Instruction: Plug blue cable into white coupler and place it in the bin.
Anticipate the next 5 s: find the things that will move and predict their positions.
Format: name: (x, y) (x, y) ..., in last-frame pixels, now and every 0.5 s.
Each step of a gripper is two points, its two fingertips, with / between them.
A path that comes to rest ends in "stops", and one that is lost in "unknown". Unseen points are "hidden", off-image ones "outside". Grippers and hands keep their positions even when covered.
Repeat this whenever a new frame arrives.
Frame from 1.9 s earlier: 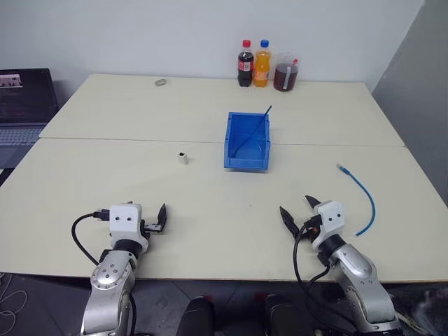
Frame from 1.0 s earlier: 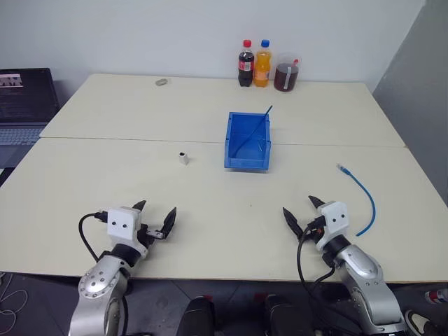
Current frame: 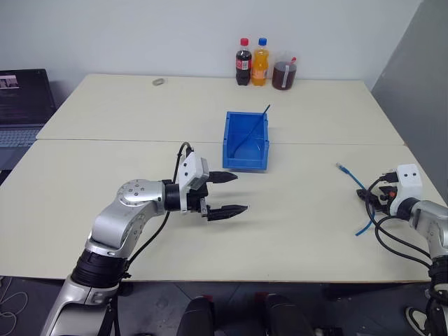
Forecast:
blue ethernet cable: (366, 196) (335, 197) (304, 197) (246, 204) (238, 206) (235, 208) (240, 210) (262, 200) (295, 165) stops
left gripper: (238, 177)/(248, 207) (219, 190)/(229, 220) (199, 203)/(209, 232) (175, 212)/(186, 240) (178, 208)/(188, 233) (184, 203)/(192, 226) (194, 209)/(198, 221) (213, 204)/(215, 210) (234, 185)/(236, 190) (233, 187)/(235, 193) (232, 189)/(236, 197)
right gripper: (356, 190)/(376, 187) (325, 191)/(336, 188) (293, 192)/(297, 189) (233, 200)/(235, 197) (237, 213)/(238, 199) (246, 226)/(246, 201) (247, 228)/(249, 201) (246, 224)/(251, 200) (235, 202)/(246, 188) (230, 190)/(235, 179) (231, 187)/(234, 181)

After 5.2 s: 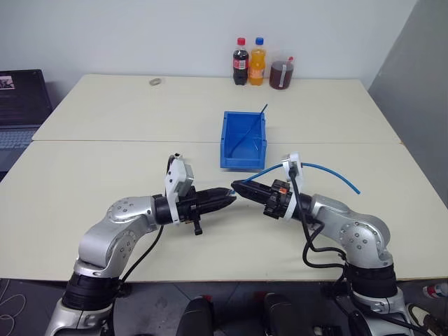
blue ethernet cable: (295, 167) (295, 167) (294, 168) (295, 169) (295, 169) (295, 169) (295, 171) (306, 184) (276, 181) (258, 180) (251, 177)
white coupler: hidden (179, 159) (181, 158) (181, 158) (181, 158) (181, 158) (182, 160) (208, 207) (214, 218) stops
left gripper: (232, 190)/(237, 198) (178, 190)/(197, 209) (155, 154)/(181, 168) (168, 151)/(191, 165) (176, 152)/(198, 166) (180, 155)/(195, 163) (185, 159)/(190, 163) (209, 204)/(214, 216) (215, 213)/(220, 226) stops
right gripper: (231, 186)/(233, 182) (232, 186)/(234, 183) (232, 189)/(234, 186) (232, 189)/(234, 185) (232, 189)/(234, 185) (232, 190)/(234, 186) (232, 190)/(234, 187) (242, 209)/(244, 204) (222, 211)/(223, 205) (212, 211)/(212, 205) (210, 213)/(210, 206)

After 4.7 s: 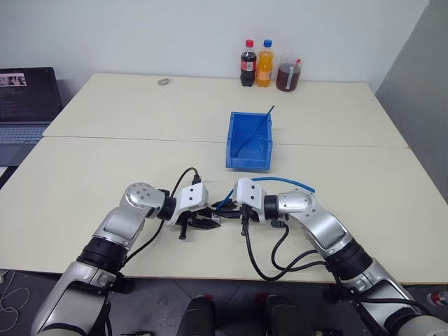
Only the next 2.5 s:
blue ethernet cable: (257, 181) (248, 174) (243, 179) (240, 183) (264, 142) (288, 102)
white coupler: (216, 218) (214, 218) (212, 222) (211, 224) (222, 183) (234, 143)
left gripper: (216, 213)/(221, 225) (215, 214)/(221, 225) (213, 217)/(218, 229) (211, 220)/(216, 232) (200, 184)/(212, 201) (188, 148)/(209, 170)
right gripper: (212, 211)/(212, 205) (208, 213)/(208, 207) (206, 217)/(206, 211) (205, 220)/(205, 214) (220, 176)/(221, 171) (235, 132)/(237, 127)

